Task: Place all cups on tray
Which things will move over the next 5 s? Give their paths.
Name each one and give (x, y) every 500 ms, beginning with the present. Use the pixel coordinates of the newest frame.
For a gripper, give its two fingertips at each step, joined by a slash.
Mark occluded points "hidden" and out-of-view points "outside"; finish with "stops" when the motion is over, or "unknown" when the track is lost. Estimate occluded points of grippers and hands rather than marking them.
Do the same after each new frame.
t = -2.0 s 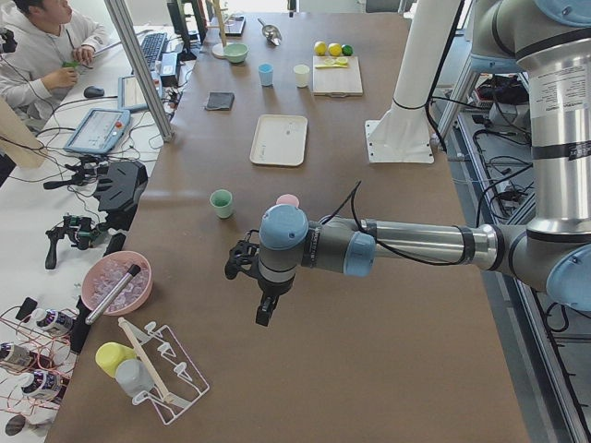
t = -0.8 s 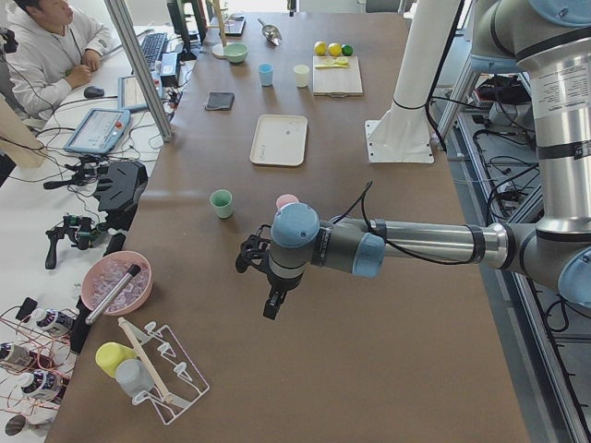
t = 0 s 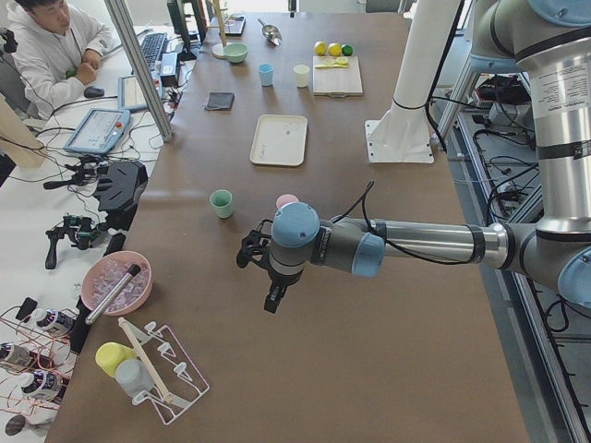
pink cup: (288, 209) hidden hidden (288, 209) (288, 209) (288, 209) (288, 207) (283, 175) (281, 154) (283, 152) (285, 150)
cream cup: (301, 76) (301, 76) (301, 76) (301, 76) (299, 78) (296, 80) (291, 84) hidden hidden hidden hidden
robot's left gripper: (273, 301)/(286, 271) (272, 273)/(279, 244) (274, 249)/(279, 224) (277, 240)/(282, 216) (280, 229)/(285, 206) (283, 222)/(287, 202) (286, 216)/(287, 209) (280, 185)/(280, 184) (280, 154)/(280, 154) (284, 151)/(284, 151) (284, 155)/(285, 146)
robot's right gripper: (293, 20)/(291, 15) (293, 27)/(292, 23) (294, 48)/(294, 43) (299, 64)/(297, 58) (302, 72)/(300, 68) (298, 75)/(298, 75) (290, 80)/(290, 80) (285, 92)/(285, 91) (288, 105)/(288, 105) (290, 108)/(290, 108) (284, 105)/(286, 99)

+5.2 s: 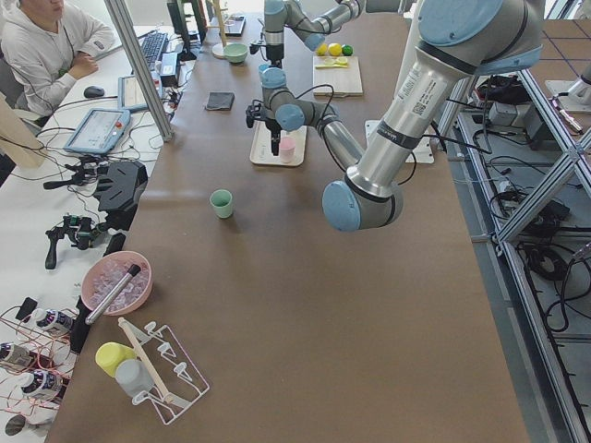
green cup: (222, 203) (222, 203) (222, 203) (223, 203) (224, 203) (226, 203) (227, 183) (235, 171) (244, 161) (254, 151) (257, 148)
blue cup: (266, 75) (266, 75) (266, 75) (264, 75) (261, 76) (259, 77) (257, 87) hidden hidden hidden hidden
robot's left gripper: (275, 156)/(277, 140) (238, 174)/(244, 157) (220, 197)/(228, 179) (217, 201)/(224, 184) (212, 216)/(219, 199) (222, 217)/(226, 209) (227, 192)/(227, 191) (238, 157)/(239, 156) (255, 149)/(255, 148) (259, 152)/(260, 147) (248, 154)/(251, 137)
robot's right gripper: (274, 91)/(278, 84) (260, 63)/(262, 55) (262, 61)/(263, 53) (267, 68)/(269, 60) (269, 72)/(270, 70) (262, 74)/(262, 73) (258, 84)/(258, 83) (268, 100)/(268, 100) (273, 110)/(273, 110) (271, 110)/(272, 107) (258, 86)/(262, 79)

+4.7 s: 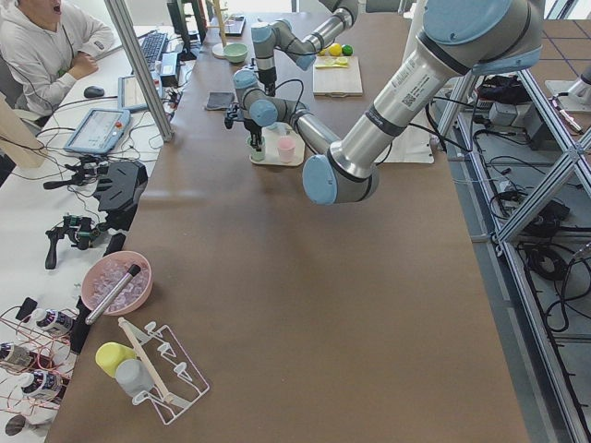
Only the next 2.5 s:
robot's left gripper: (257, 153)/(259, 143) (244, 160)/(247, 141) (218, 205)/(230, 185) (215, 266)/(232, 242) (220, 278)/(236, 253) (228, 284)/(240, 256)
robot's right gripper: (268, 107)/(270, 102) (257, 72)/(260, 65) (262, 39)/(262, 33) (273, 22)/(271, 15) stops

